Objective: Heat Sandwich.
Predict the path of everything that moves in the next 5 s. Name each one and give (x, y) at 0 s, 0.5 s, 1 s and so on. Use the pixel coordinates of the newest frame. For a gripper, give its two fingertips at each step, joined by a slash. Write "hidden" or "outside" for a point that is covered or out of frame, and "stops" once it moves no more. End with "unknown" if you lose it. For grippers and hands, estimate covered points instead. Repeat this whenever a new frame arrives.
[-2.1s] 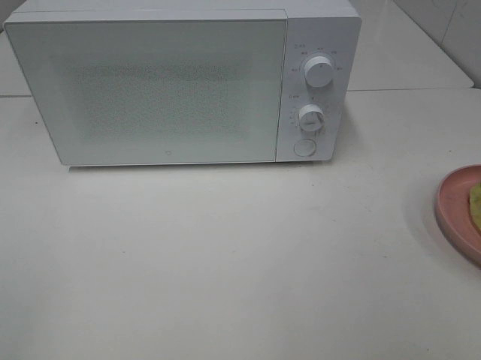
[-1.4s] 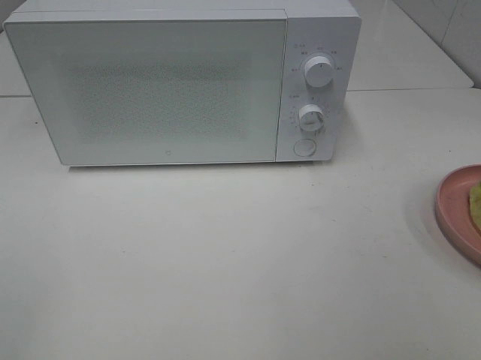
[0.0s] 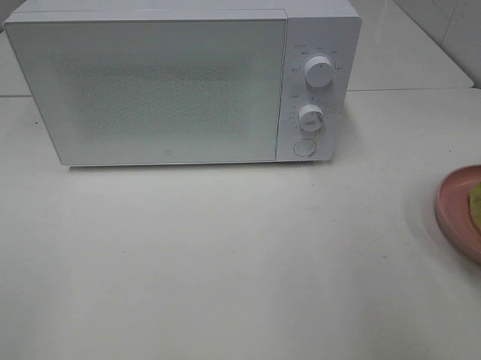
black robot gripper: outside outside (410, 117)/(419, 115) (364, 128)/(371, 124) (325, 157)/(333, 155) (334, 150)/(339, 147) (346, 139)/(349, 133) (353, 155)/(355, 148) (343, 173)/(345, 166) (329, 178)/(331, 172) (317, 167)/(318, 161)

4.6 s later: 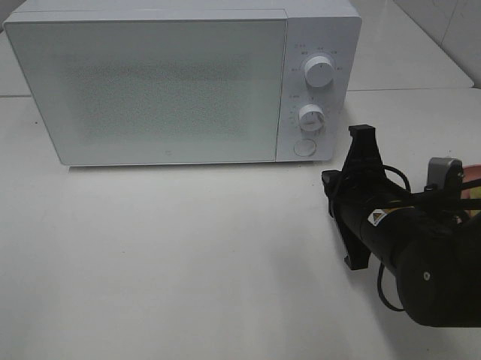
white microwave door: (158, 92) (158, 92) (158, 92) (158, 92) (158, 92) (158, 92) (156, 96) (115, 138) (65, 167) (56, 169) (56, 169)
black robot gripper: (325, 179)/(327, 173) (316, 165)/(317, 159) (307, 156)/(307, 150) (302, 154)/(303, 149) (305, 151)/(305, 146) (303, 150)/(304, 145) (302, 149)/(303, 144) (302, 148)/(303, 143) (302, 147)/(303, 142) (303, 152)/(304, 146) (297, 166)/(298, 160)

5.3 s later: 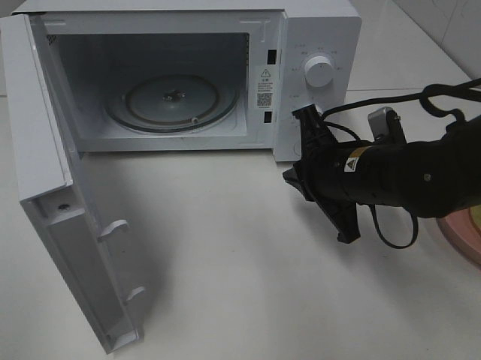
black robot gripper: (285, 178)/(286, 173) (305, 213)/(310, 212) (343, 246)/(349, 245) (387, 230)/(422, 224) (424, 215)/(479, 206) (425, 213)/(479, 205) (410, 231)/(477, 223) (406, 241)/(470, 231) (421, 244)/(462, 235) (444, 240)/(453, 233) (455, 240)/(463, 233)

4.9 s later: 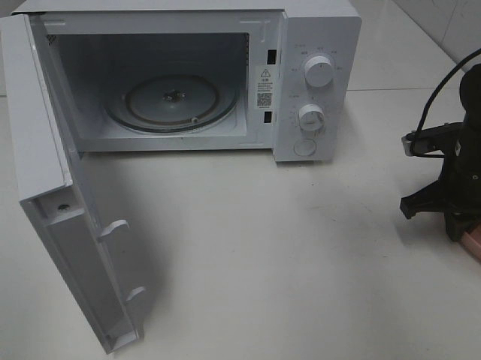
pink plate with sandwich: (479, 214) (479, 213) (479, 219) (477, 224) (473, 228) (449, 235) (408, 239) (362, 234) (315, 231) (279, 229) (256, 221)
black robot gripper: (454, 241)/(461, 233) (461, 241)/(468, 234) (473, 252)/(478, 243) (465, 258)/(470, 248) (450, 263)/(455, 252) (423, 277)/(428, 265) (398, 292)/(400, 278) (372, 289)/(374, 274) (346, 280)/(348, 264) (325, 273)/(325, 258) (308, 265)/(309, 250)

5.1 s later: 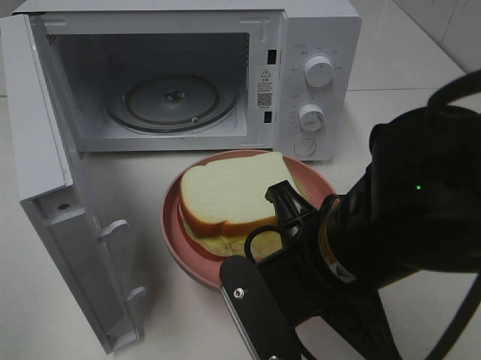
pink plate with sandwich: (252, 219) (256, 191) (259, 192) (241, 174) (217, 159) (191, 144) (174, 133) (169, 122) (173, 110) (175, 103) (173, 99)
black robot gripper: (305, 263)/(306, 247) (306, 226)/(307, 213) (311, 223)/(312, 211) (290, 205)/(291, 193) (263, 188)/(264, 176) (233, 172)/(234, 161) (213, 158)/(213, 148) (204, 145)/(204, 136) (202, 132)/(202, 123) (199, 124)/(199, 116) (198, 121)/(198, 112)

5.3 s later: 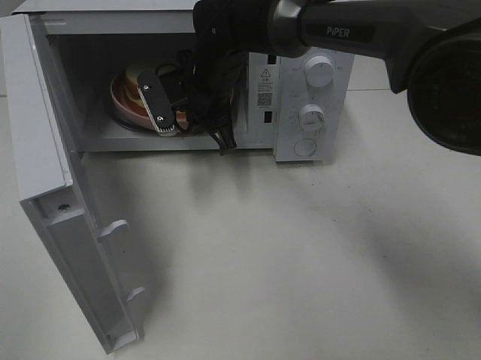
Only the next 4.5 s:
black robot gripper: (199, 119)/(199, 109) (197, 137)/(197, 101) (211, 156)/(211, 114) (231, 173)/(231, 129) (260, 189)/(260, 144) (296, 201)/(300, 155) (371, 212)/(377, 161) outside outside outside

